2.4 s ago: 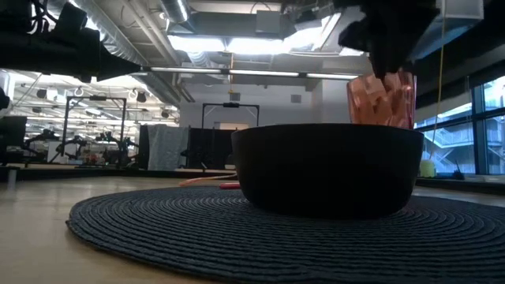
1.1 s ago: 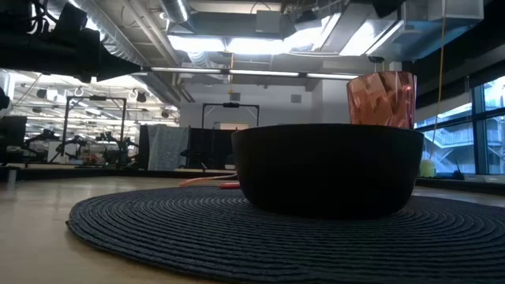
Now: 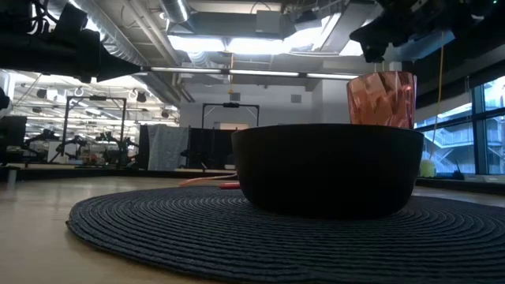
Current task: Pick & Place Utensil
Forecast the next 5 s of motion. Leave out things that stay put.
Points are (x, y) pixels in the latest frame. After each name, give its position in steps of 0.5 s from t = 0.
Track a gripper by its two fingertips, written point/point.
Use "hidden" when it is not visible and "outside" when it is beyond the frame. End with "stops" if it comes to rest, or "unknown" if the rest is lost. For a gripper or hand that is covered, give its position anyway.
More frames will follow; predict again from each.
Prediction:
pink plastic utensil: hidden hidden hidden hidden hidden hidden hidden hidden hidden (383, 185) (369, 151)
robot's right gripper: (355, 28)/(355, 28) (350, 52)/(350, 52) (367, 111)/(367, 111) (368, 146)/(368, 146) (372, 156)/(372, 156) (386, 159)/(384, 159) (387, 176)/(383, 174) (381, 179)/(375, 177) (383, 191)/(378, 189) (389, 191)/(388, 191) (381, 168)/(381, 168)

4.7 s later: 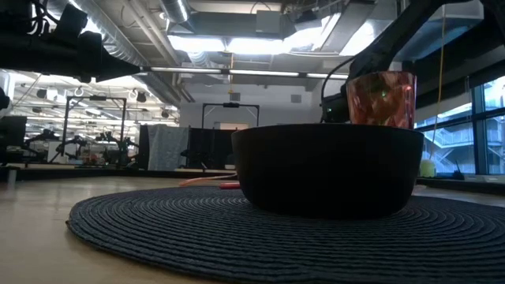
pink plastic utensil: (383, 185) (359, 129) (335, 73) (311, 17) (324, 5) (335, 24) (379, 36) (378, 58) (378, 79) (378, 97) (384, 102)
robot's right gripper: (390, 187)/(389, 187) (379, 151)/(379, 151) (361, 86)/(361, 86) (357, 21)/(357, 21) (365, 3)/(365, 3) (369, 15)/(369, 15) (392, 23)/(392, 23) (399, 39)/(399, 39) (401, 45)/(401, 45) (404, 52)/(403, 51) (404, 47)/(399, 41)

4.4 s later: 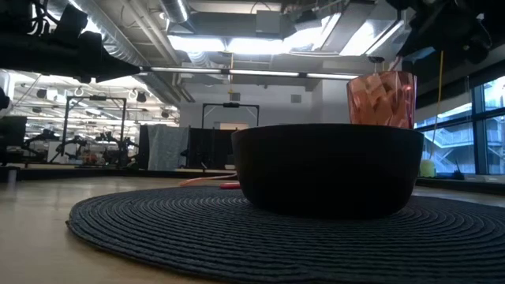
pink plastic utensil: (377, 96) (383, 101) (389, 106) (382, 121) stops
robot's right gripper: (404, 52)/(403, 52) (404, 48)/(399, 42) (399, 44)/(394, 39) (393, 26)/(388, 20) outside outside (319, 49)/(319, 49) (345, 62)/(345, 62) (379, 22)/(379, 22) (418, 10)/(418, 10) (415, 33)/(414, 33)

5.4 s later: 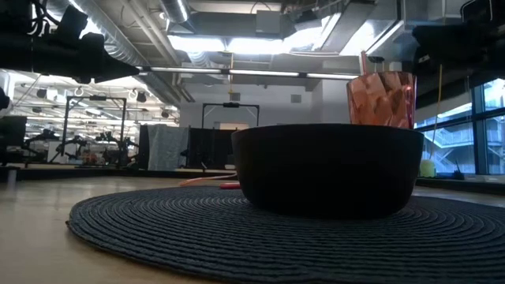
orange-handled spoon: (226, 178) (226, 178) (226, 178) (226, 178) (226, 178) (226, 178) (226, 178) (225, 178) (223, 178) (223, 176) (223, 163)
robot's left gripper: (139, 72)/(139, 72) (139, 74)/(139, 74) (139, 74)/(139, 74) (140, 76)/(140, 76) (177, 104)/(178, 104) (239, 142)/(239, 142) (229, 164)/(235, 167) (226, 164)/(232, 170) (225, 168)/(231, 172) (221, 178)/(226, 183) (219, 179)/(219, 179)
robot's right gripper: (421, 25)/(421, 25) (422, 34)/(422, 34) (425, 33)/(424, 34) (427, 32)/(426, 33) (416, 39)/(415, 39) (417, 31)/(416, 32) (417, 34)/(416, 34) stops

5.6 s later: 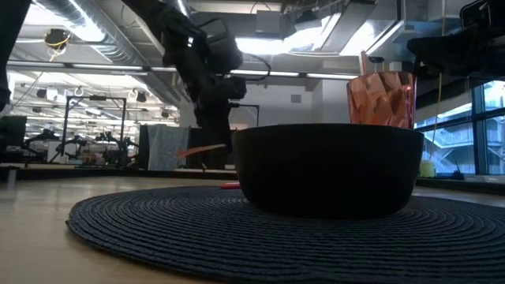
orange-handled spoon: (223, 147) (242, 128) (254, 128) (264, 131) (274, 135) hidden hidden hidden hidden hidden hidden
black bowl: (327, 170) (327, 170) (324, 169) (320, 169) (316, 169) (314, 169) stops
robot's left gripper: (232, 147)/(232, 146) (225, 129)/(225, 129) (230, 83)/(230, 84) (237, 89)/(237, 89) (246, 111)/(246, 112) (260, 98)/(252, 108) (258, 89)/(249, 101) (246, 53)/(244, 55) (218, 100)/(218, 99) (164, 56)/(164, 56) (146, 61)/(146, 61)
robot's right gripper: (416, 39)/(415, 39) (416, 39)/(415, 39) (416, 39)/(415, 39) (416, 38)/(415, 38) (416, 38)/(415, 38) (416, 38)/(415, 38) (416, 38)/(415, 38) (416, 38)/(415, 39) (416, 39)/(415, 39) (426, 25)/(425, 25) (419, 32)/(419, 32)

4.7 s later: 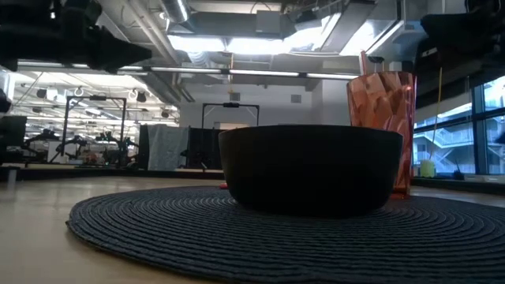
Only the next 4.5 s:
robot's left gripper: (154, 55)/(154, 55) (144, 63)/(144, 63) (144, 70)/(144, 70) (144, 71)/(144, 71) (144, 71)/(144, 71) (144, 71)/(144, 71) (144, 61)/(144, 61) (150, 75)/(150, 74) (201, 139)/(201, 139) (233, 167)/(233, 170)
robot's right gripper: (432, 14)/(431, 14) (418, 36)/(418, 36) (415, 38)/(415, 38) (416, 36)/(415, 37) (416, 36)/(415, 37) (420, 34)/(418, 35) (420, 34)/(418, 35) (418, 35)/(415, 36) (414, 40)/(412, 41) (414, 41)/(412, 42)

